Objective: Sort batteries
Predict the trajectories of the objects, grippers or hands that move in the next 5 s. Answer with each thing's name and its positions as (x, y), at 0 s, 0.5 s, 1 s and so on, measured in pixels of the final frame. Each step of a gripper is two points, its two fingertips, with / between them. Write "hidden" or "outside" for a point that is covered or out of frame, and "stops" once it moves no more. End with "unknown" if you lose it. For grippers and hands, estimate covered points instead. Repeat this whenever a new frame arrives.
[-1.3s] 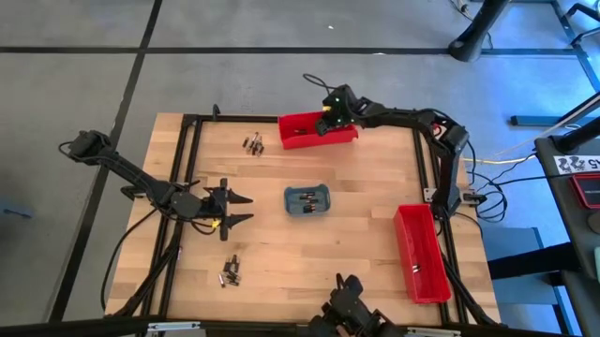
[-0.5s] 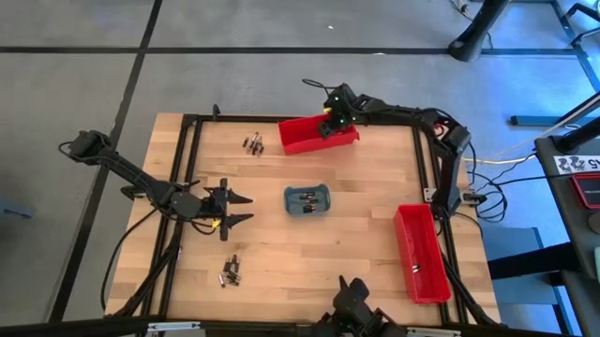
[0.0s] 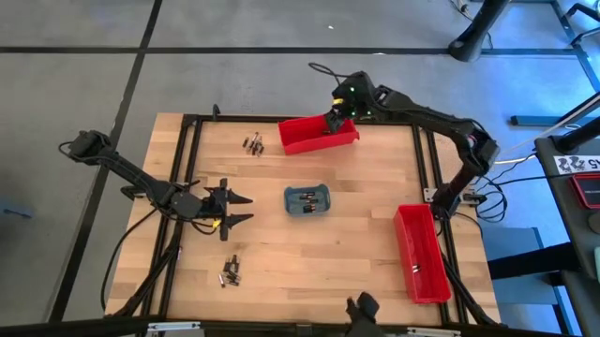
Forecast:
black battery: (246, 142) (246, 142) (246, 142) (246, 142) hidden hidden hidden hidden hidden (279, 148) (289, 155)
robot's left gripper: (253, 202)/(254, 214) (253, 201)/(254, 213) (239, 167)/(247, 173) (231, 145)/(240, 148) (243, 138)/(252, 141) (244, 140)/(249, 141) (245, 140)/(246, 141) (252, 130)/(253, 131) (267, 139)/(268, 140) (279, 146)/(279, 147) (289, 155)/(289, 156)
robot's right gripper: (324, 116)/(332, 108) (300, 168)/(302, 154) (281, 206)/(281, 191) (280, 206)/(280, 191) (280, 206)/(281, 192) (281, 207)/(281, 192) (288, 209)/(288, 195) (299, 194)/(302, 179) (308, 194)/(310, 178) (319, 185)/(324, 171) (300, 191)/(304, 176)

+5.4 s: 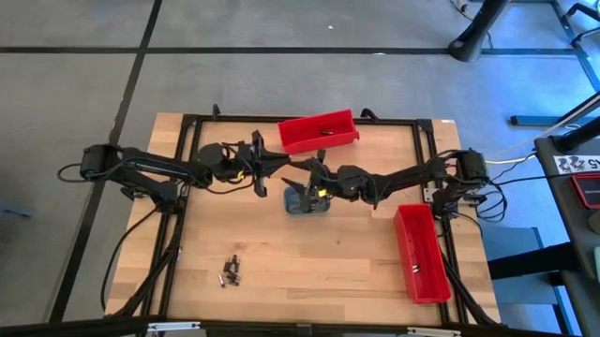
black battery: (291, 159) (291, 164) (292, 169) hidden hidden hidden hidden hidden hidden hidden (328, 129)
robot's left gripper: (290, 158)/(290, 159) (290, 165)/(290, 166) (291, 168)/(291, 170) (270, 152)/(274, 160) (236, 148)/(241, 154) (229, 153)/(234, 159) (229, 153)/(233, 160) (228, 154)/(233, 161) (228, 155)/(233, 161) (228, 155)/(232, 162) (234, 146)/(238, 153)
robot's right gripper: (281, 178)/(286, 164) (281, 176)/(286, 161) (282, 174)/(282, 172) (317, 136)/(318, 135) (318, 125)/(318, 124) (312, 140)/(313, 139) (311, 136)/(312, 136) (319, 127)/(320, 126) (331, 121)/(332, 121) (341, 122)/(342, 121) (355, 166)/(355, 165)

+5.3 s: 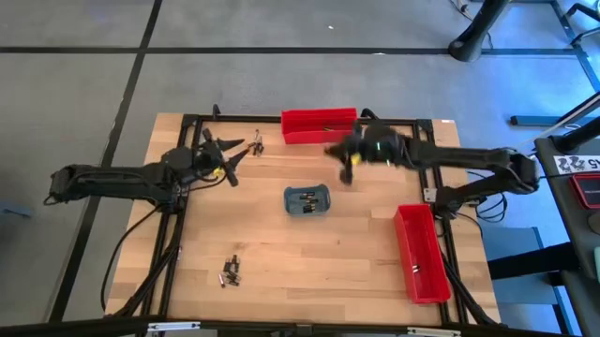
robot's left gripper: (244, 140)/(249, 147) (239, 120)/(245, 126) (236, 115)/(242, 120) (245, 130)/(251, 136) (253, 152)/(258, 158) (245, 162)/(250, 167) (240, 164)/(245, 169) (227, 147)/(235, 151) (237, 141)/(245, 145) (246, 143)/(252, 149) (246, 150)/(247, 151)
robot's right gripper: (324, 151)/(325, 150) (322, 118)/(322, 117) (313, 158)/(313, 157) (310, 202)/(309, 201) (313, 200)/(312, 197) (313, 198)/(312, 190) (310, 177)/(310, 170) (283, 176)/(284, 169) (279, 189)/(279, 181) (283, 192)/(283, 185) (284, 194)/(284, 187)

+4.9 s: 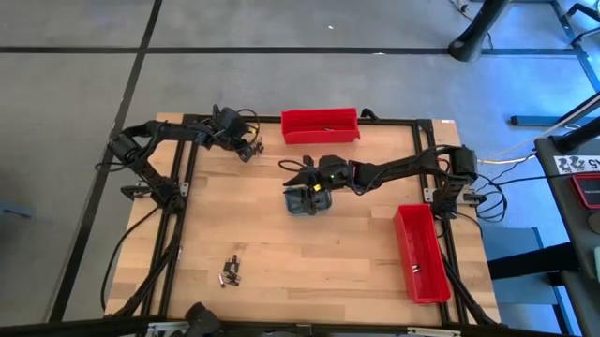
black and copper battery: hidden hidden (275, 179) (277, 182) (277, 186) hidden hidden hidden (300, 206) stops
black and copper battery: (261, 151) (261, 151) (261, 151) (261, 151) (261, 151) (261, 151) (261, 151) (261, 151) (261, 151) hidden (273, 156)
robot's left gripper: (246, 149)/(247, 150) (247, 148)/(247, 148) (267, 177)/(267, 178) (273, 184)/(273, 185) (269, 186)/(269, 192) (271, 183)/(271, 191) (271, 183)/(271, 191) (271, 183)/(271, 191) (246, 146)/(253, 151) (246, 145)/(255, 149) (253, 146)/(261, 150)
robot's right gripper: (283, 193)/(283, 186) (290, 189)/(290, 182) (277, 181)/(277, 173) (277, 186)/(278, 177) (286, 186)/(287, 184) (302, 198)/(302, 197) (300, 201)/(301, 200) (300, 202)/(302, 195) (301, 178)/(303, 168) stops

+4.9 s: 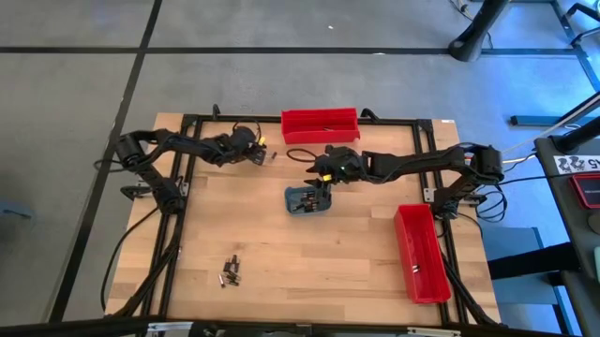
black and copper battery: (273, 156) hidden hidden hidden hidden (299, 178) (297, 181) (297, 182) (298, 184) hidden hidden
black battery: hidden hidden (252, 150) (249, 151) (245, 153) (238, 155) (230, 158) (220, 161) (210, 164) hidden hidden
robot's left gripper: (248, 145)/(256, 149) (279, 159)/(283, 168) (287, 163)/(292, 170) (289, 167)/(291, 170) (295, 175)/(295, 176) (296, 177)/(296, 179) (295, 179)/(295, 180) (296, 180)/(296, 182) (296, 183)/(297, 185) (281, 176)/(283, 185) (273, 173)/(276, 181)
robot's right gripper: (304, 181)/(306, 172) (304, 178)/(307, 169) (304, 179)/(307, 170) (304, 180)/(307, 171) (306, 183)/(308, 174) (299, 184)/(301, 174) (299, 181)/(300, 179) (300, 184)/(300, 177) (300, 185)/(300, 184) (308, 193)/(308, 192) (306, 200)/(306, 197)

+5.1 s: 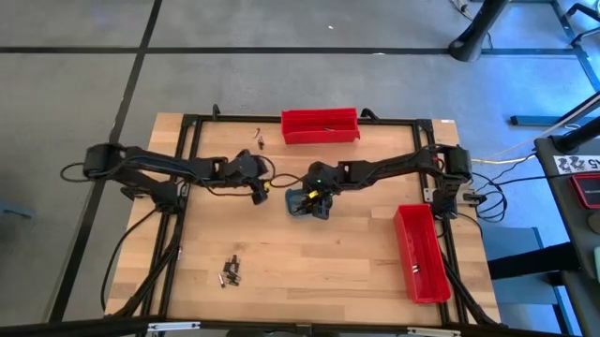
black and copper battery: (261, 142) (261, 142) (261, 142) (261, 142) (261, 142) (261, 142) (261, 142) (261, 142) (261, 142) (270, 139) (277, 136)
robot's left gripper: (268, 172)/(271, 179) (223, 172)/(228, 175) (198, 177)/(198, 177) (194, 177)/(194, 177) (213, 161)/(213, 161) (210, 141)/(215, 147) (209, 130)/(212, 139) (210, 139)/(212, 147) (218, 145)/(218, 145) (246, 139)/(246, 140) (267, 148)/(267, 148)
robot's right gripper: (306, 201)/(307, 197) (303, 188)/(304, 182) (300, 186)/(300, 180) (300, 187)/(301, 180) (304, 189)/(304, 183) (302, 188)/(302, 182) (300, 189)/(300, 183) (300, 191)/(300, 185) (305, 201)/(304, 195) (300, 195)/(300, 189) (299, 175)/(300, 168)

